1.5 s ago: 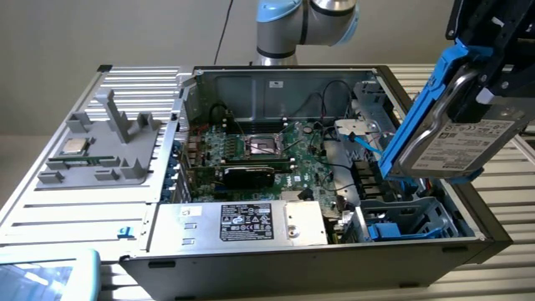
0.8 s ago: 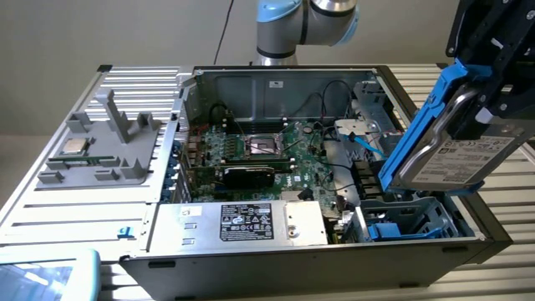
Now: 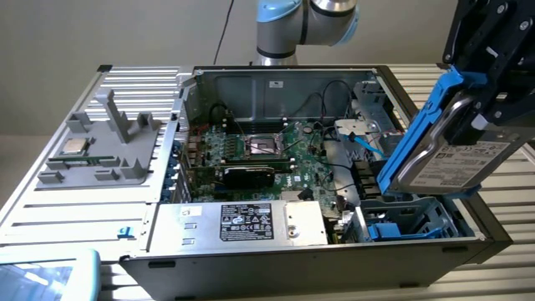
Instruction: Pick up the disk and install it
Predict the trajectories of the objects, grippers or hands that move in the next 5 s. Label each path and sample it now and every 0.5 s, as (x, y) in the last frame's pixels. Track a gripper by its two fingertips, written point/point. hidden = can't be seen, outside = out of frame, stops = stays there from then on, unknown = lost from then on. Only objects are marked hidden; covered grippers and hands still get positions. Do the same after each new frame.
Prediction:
hard disk in blue caddy: (457, 140) (454, 147) (450, 155) (446, 161) (442, 166) (439, 169) (437, 171) (436, 171) (436, 171) stops
gripper: (445, 118)/(459, 138) (443, 127)/(456, 148) (439, 134)/(452, 155) (434, 141)/(446, 162) (430, 146)/(442, 167) (427, 150)/(439, 171) (426, 151)/(437, 172) (425, 152)/(436, 173) (424, 151)/(435, 172) (422, 150)/(433, 170) (420, 149)/(430, 169)

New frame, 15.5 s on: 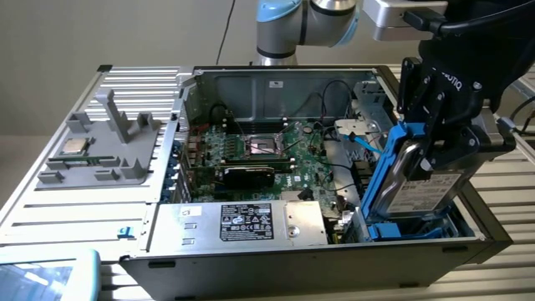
hard disk in blue caddy: (420, 172) (419, 173) (418, 175) (418, 177) (417, 178) (416, 180) (416, 182) (415, 183) (415, 184) (409, 197) (395, 229)
gripper: (406, 156)/(417, 174) (406, 157)/(417, 176) (405, 159)/(416, 178) (405, 161)/(415, 180) (404, 163)/(414, 181) (403, 164)/(414, 183) (402, 166)/(412, 185) (402, 168)/(411, 186) (401, 169)/(410, 187) (401, 168)/(411, 188) (403, 166)/(416, 189)

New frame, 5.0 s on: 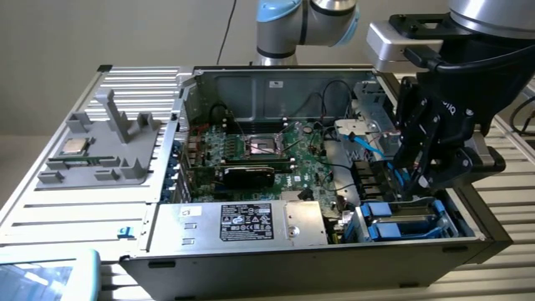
gripper: (403, 166)/(416, 189) (408, 165)/(421, 189) (408, 165)/(421, 189) (408, 165)/(421, 189) (408, 165)/(422, 189) (413, 159)/(432, 192) (423, 158)/(443, 190) (431, 157)/(452, 188) (434, 155)/(454, 186) (433, 154)/(453, 184) (426, 144)/(444, 172)

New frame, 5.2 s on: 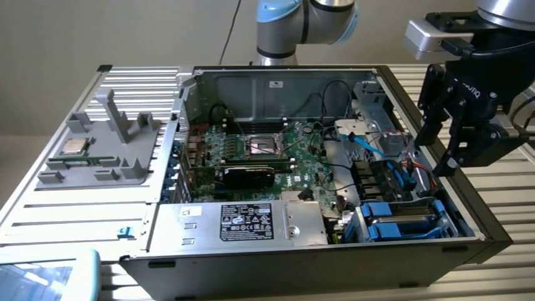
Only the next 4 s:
gripper: (424, 144)/(442, 171) (423, 146)/(440, 173) (423, 148)/(438, 175) (421, 148)/(435, 175) (421, 148)/(434, 175) (420, 149)/(432, 175) (415, 150)/(425, 177) (410, 152)/(420, 178) (409, 153)/(417, 179)

